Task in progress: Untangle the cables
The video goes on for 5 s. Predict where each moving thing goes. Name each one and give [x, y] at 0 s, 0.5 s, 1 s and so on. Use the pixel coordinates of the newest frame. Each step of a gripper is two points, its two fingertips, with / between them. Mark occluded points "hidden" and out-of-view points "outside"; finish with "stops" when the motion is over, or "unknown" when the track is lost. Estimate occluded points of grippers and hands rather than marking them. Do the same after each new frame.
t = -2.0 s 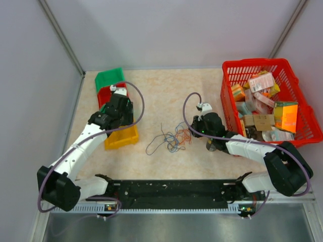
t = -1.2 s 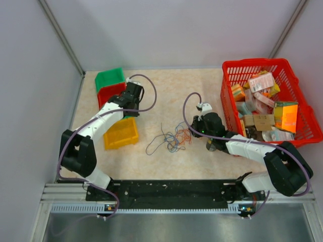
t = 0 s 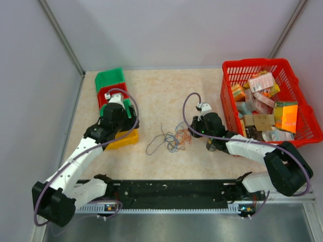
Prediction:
dark purple cable: [162, 141] [162, 141] [161, 142] [161, 143] [161, 141] [161, 138] [162, 138] [162, 138] [161, 138] [148, 127] [142, 123]
yellow cable: [177, 139] [177, 139] [176, 138] [175, 137] [173, 133] [172, 127] [172, 125] [173, 125] [173, 125] [130, 108] [118, 95]
blue cable: [175, 139] [175, 139] [174, 139] [173, 140] [173, 136] [171, 133] [170, 134] [171, 135] [171, 134] [176, 128] [174, 122]
orange cable: [184, 136] [184, 136] [183, 136] [182, 137] [179, 134] [176, 131] [175, 136] [175, 138] [174, 137] [180, 128] [181, 121]
orange cable: [183, 137] [183, 137] [182, 138] [182, 139] [179, 136] [176, 135] [176, 140] [175, 142] [174, 142] [180, 131] [182, 124]
robot's left gripper: [124, 124]/[138, 121] [169, 128]/[179, 131] [172, 129]/[183, 134] [173, 131]/[173, 131] [169, 114]/[169, 114] [171, 108]/[171, 108] [174, 108]/[174, 108] [174, 110]/[174, 110] [177, 112]/[177, 112] [141, 92]/[141, 92] [79, 82]/[79, 82]
robot's right gripper: [188, 128]/[190, 128] [188, 125]/[189, 125] [191, 124]/[192, 124] [190, 124]/[192, 124] [181, 130]/[190, 127] [178, 131]/[185, 128] [176, 132]/[181, 128] [179, 132]/[183, 127] [176, 134]/[178, 131] [189, 122]/[189, 122] [197, 123]/[198, 123]

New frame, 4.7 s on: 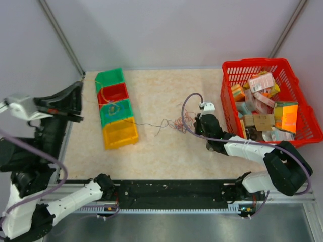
dark purple cable: [139, 121] [144, 124] [150, 140] [159, 148] [159, 147] [159, 141] [160, 137] stops
yellow cable: [102, 97] [129, 94] [156, 105] [172, 113] [173, 114] [172, 114] [163, 110] [168, 116] [169, 116] [167, 115] [166, 112]
blue cable: [179, 125] [170, 120] [168, 124] [176, 126] [177, 126] [180, 125] [176, 126] [175, 131] [174, 132] [174, 131] [176, 129]
orange cable: [184, 122] [180, 121] [178, 120] stops
robot's left gripper: [82, 80]/[82, 80] [107, 78]/[107, 78] [152, 88]/[152, 88] [171, 101]/[171, 101] [173, 103]/[173, 103] [162, 101]/[162, 101] [152, 91]/[152, 91] [163, 98]/[163, 98] [163, 98]/[163, 98] [162, 97]/[162, 97] [162, 94]/[162, 94]
robot's right gripper: [195, 123]/[195, 123] [185, 125]/[195, 122] [174, 135]/[182, 125] [176, 131]/[181, 126] [177, 130]/[182, 126] [189, 119]/[189, 119] [181, 128]/[188, 124] [178, 127]/[187, 121] [177, 131]/[182, 127] [174, 130]/[181, 125] [172, 133]/[176, 130]

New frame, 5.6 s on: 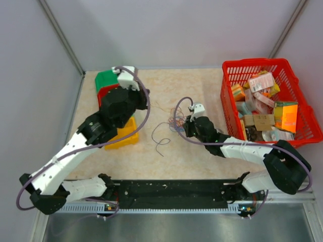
dark purple cable: [163, 137] [129, 140] [132, 154] [137, 157] stops
yellow cable: [164, 109] [99, 97] [130, 96] [157, 111] hidden hidden hidden hidden [121, 132] stops
robot's left gripper: [147, 90]/[147, 90] [67, 80]/[67, 80] [114, 79]/[114, 79] [137, 84]/[137, 84] [117, 106]/[117, 106] [108, 104]/[108, 104] [112, 115]/[112, 115] [117, 130]/[117, 130] [111, 134]/[127, 127] [124, 146]/[140, 141] [135, 161]/[151, 159]
robot's right gripper: [183, 125]/[183, 125] [193, 125]/[193, 125] [179, 130]/[189, 125] [173, 134]/[183, 126] [177, 132]/[187, 126] stops

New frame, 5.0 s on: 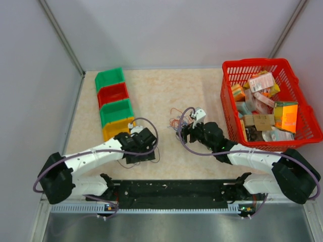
dark purple cable: [137, 157] [138, 157] [140, 156] [143, 151] [149, 139] [150, 141] [149, 144] [149, 143] [149, 133] [133, 99] [110, 77]
robot's left gripper: [135, 161]/[151, 159] [139, 158]/[152, 156] [148, 156]/[148, 156] [152, 139]/[152, 139] [145, 116]/[145, 116] [152, 136]/[156, 136] [149, 140]/[159, 139] [152, 142]/[154, 142] [154, 130]/[154, 130] [117, 77]/[117, 77] [104, 65]/[104, 65]
robot's right gripper: [177, 132]/[187, 125] [177, 132]/[187, 125] [177, 132]/[187, 125] [179, 128]/[190, 122] [180, 127]/[191, 122] [180, 127]/[192, 121] [180, 127]/[192, 121] [180, 127]/[192, 121] [183, 125]/[195, 121] stops

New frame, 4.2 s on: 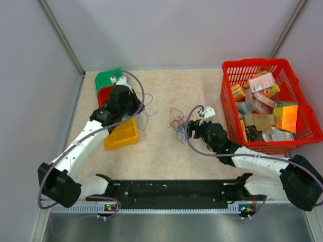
dark purple cable: [146, 111] [122, 89] [103, 71] hidden hidden [98, 83] stops
blue cable: [180, 131] [180, 131] [180, 131] [180, 131] [180, 131] [180, 131] [180, 131] [180, 131] [180, 131] [175, 127] [173, 130]
orange cable: [177, 119] [177, 119] [177, 119] [177, 119] [177, 119] [177, 119] [177, 119] [177, 119] [177, 119] [170, 111] [173, 112]
orange cable: [180, 122] [180, 122] [180, 122] [180, 122] [180, 122] [180, 122] [180, 122] [180, 122] [180, 122] [179, 119] [172, 124]
robot's left gripper: [143, 106]/[143, 106] [105, 63]/[105, 63] [101, 70]/[101, 70] [106, 77]/[106, 76] [106, 84]/[111, 75] [129, 93]/[136, 87] [166, 119]/[174, 119] [172, 126]/[175, 126] [174, 125]/[174, 125] [169, 107]/[169, 107] [171, 105]/[171, 105]
robot's right gripper: [184, 125]/[196, 120] [184, 125]/[196, 120] [184, 125]/[196, 120] [184, 125]/[196, 120] [184, 126]/[196, 122] [184, 126]/[196, 122] [184, 124]/[196, 120] [184, 124]/[196, 120] [183, 126]/[195, 121] [180, 128]/[192, 123] [177, 130]/[188, 124]

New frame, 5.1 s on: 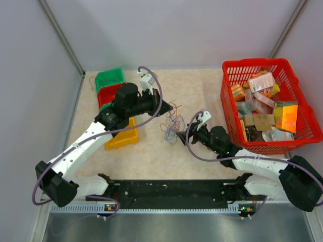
blue cable: [173, 131] [177, 136] [179, 131] [146, 101] hidden hidden [177, 137] [179, 138] [181, 140] [181, 140] [177, 138]
orange cable: [174, 112] [177, 119] [175, 116] [126, 82] [133, 87] [151, 98] [168, 108] [165, 109] [146, 101] [153, 105] [167, 113]
robot's left gripper: [172, 108]/[172, 108] [177, 116]/[177, 116] [175, 112]/[175, 112] [117, 82]/[117, 82] [142, 85]/[142, 85] [155, 92]/[155, 92] [169, 103]/[169, 103] [178, 113]/[178, 113] [139, 100]/[139, 100] [145, 97]/[145, 97] [163, 108]/[163, 108]
robot's right gripper: [176, 132]/[187, 125] [176, 131]/[185, 124] [184, 126]/[184, 126] [187, 125]/[187, 125] [182, 127]/[184, 126] [179, 130]/[190, 123] [175, 133]/[186, 124] [179, 129]/[184, 125] [188, 124]/[188, 124] [182, 127]/[189, 123] [176, 133]/[185, 125]

